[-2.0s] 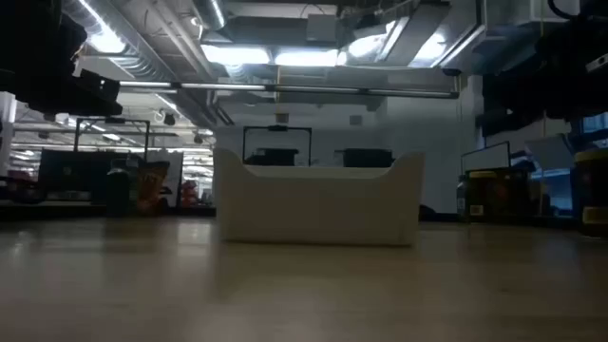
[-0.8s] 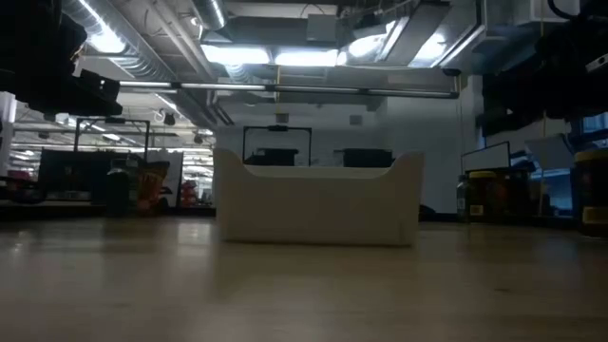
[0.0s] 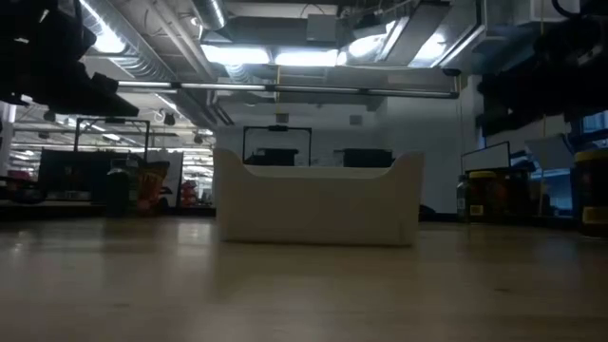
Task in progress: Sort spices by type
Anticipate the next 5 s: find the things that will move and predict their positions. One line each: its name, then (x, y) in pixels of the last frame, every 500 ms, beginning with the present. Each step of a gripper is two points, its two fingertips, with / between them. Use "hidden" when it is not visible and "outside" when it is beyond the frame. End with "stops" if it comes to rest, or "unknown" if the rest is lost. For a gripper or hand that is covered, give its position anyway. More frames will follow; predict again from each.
robot's left gripper: (136, 116)/(133, 116) (151, 98)/(150, 99) (149, 46)/(147, 43) (165, 58)/(166, 56) (168, 64)/(170, 63) (148, 90)/(159, 91) (123, 126)/(145, 130) (122, 136)/(144, 143) (116, 156)/(139, 163) (119, 156)/(142, 163) (116, 161)/(139, 168)
robot's right gripper: (476, 91)/(475, 91) (467, 78)/(467, 79) (460, 70)/(460, 70) (447, 85)/(448, 85) (441, 114)/(441, 114) (439, 86)/(439, 86) (437, 98)/(437, 98) stops

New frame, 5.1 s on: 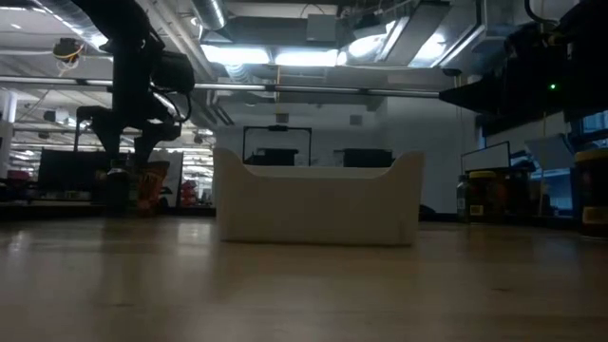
dark green spice jar: (117, 189) (117, 189) (118, 189) (142, 180) (200, 145) (236, 130) (255, 147) hidden hidden hidden hidden
robot's left gripper: (116, 162)/(139, 169) (115, 168)/(135, 176) (120, 169)/(137, 175) (145, 158)/(161, 161) (195, 126)/(209, 125) (229, 113)/(243, 111) (243, 134)/(257, 134) (235, 166)/(249, 167) (234, 175)/(251, 176) (235, 172)/(252, 171) (246, 135)/(261, 132)

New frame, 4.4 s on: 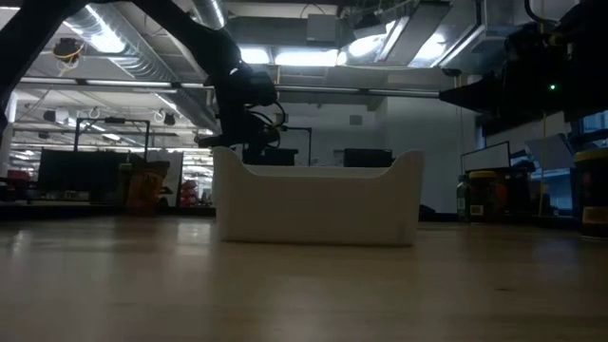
robot's left gripper: (235, 176)/(252, 176) (242, 143)/(258, 141) (272, 110)/(285, 107) (296, 90)/(305, 85) (301, 80)/(307, 76) (266, 65)/(271, 62) (242, 48)/(247, 44) stops
robot's right gripper: (437, 99)/(437, 99) (437, 99)/(437, 99) (437, 102)/(438, 102) (440, 106)/(440, 106) (440, 60)/(440, 60) (422, 53)/(422, 53) (432, 98)/(433, 98) (449, 130)/(449, 130) (449, 148)/(455, 146) (452, 155)/(463, 149) (452, 160)/(464, 155)

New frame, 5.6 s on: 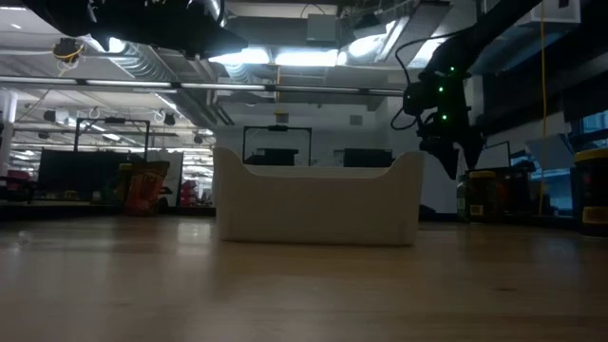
small spice jar with white label: (465, 199) (465, 199) (465, 199) (464, 199) (461, 199) (460, 199) (434, 184) (392, 164) (355, 153) (326, 141) (313, 137)
robot's right gripper: (454, 179)/(473, 171) (458, 181)/(478, 172) (454, 184)/(475, 177) (453, 196)/(474, 189) (455, 195)/(468, 191) (452, 195)/(463, 191) (423, 180)/(432, 177) (385, 158)/(393, 155) (349, 145)/(356, 144) (325, 132)/(332, 132) (314, 122)/(321, 124)

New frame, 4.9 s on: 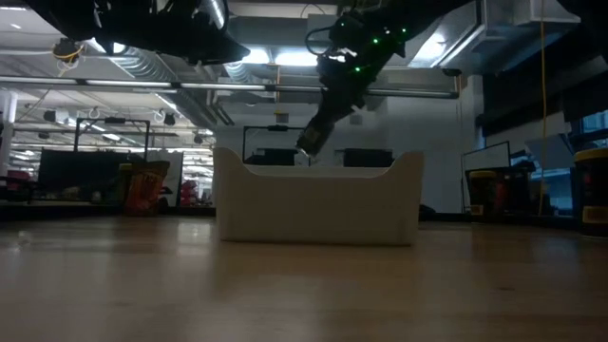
small spice jar with white label: (315, 135) (301, 144) (287, 154) (287, 172) hidden hidden hidden hidden hidden hidden hidden
robot's right gripper: (315, 124)/(322, 126) (299, 123)/(307, 126) (283, 147)/(291, 151) (280, 165)/(287, 169) (274, 170)/(282, 174) (272, 173)/(280, 177) (270, 173)/(278, 177) (258, 171)/(265, 175) (251, 178)/(259, 181) (257, 176)/(269, 176) (280, 138)/(290, 142)

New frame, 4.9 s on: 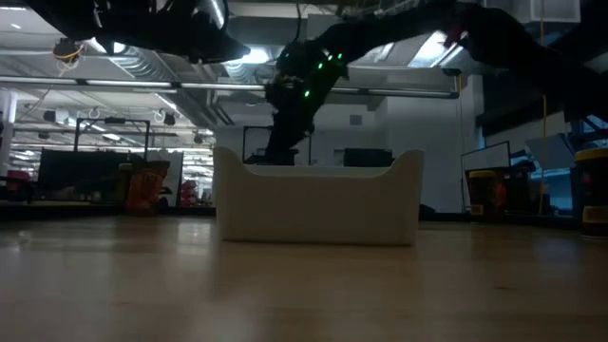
robot's left gripper: (244, 55)/(250, 52) (244, 54)/(250, 52) (244, 56)/(250, 53) (244, 57)/(250, 54) (244, 57)/(250, 52) (245, 54)/(251, 44) (248, 40)/(253, 29) stops
robot's right gripper: (271, 146)/(282, 149) (317, 104)/(322, 112) (361, 49)/(360, 69) (449, 47)/(446, 65) (524, 56)/(537, 73) outside outside outside outside outside outside

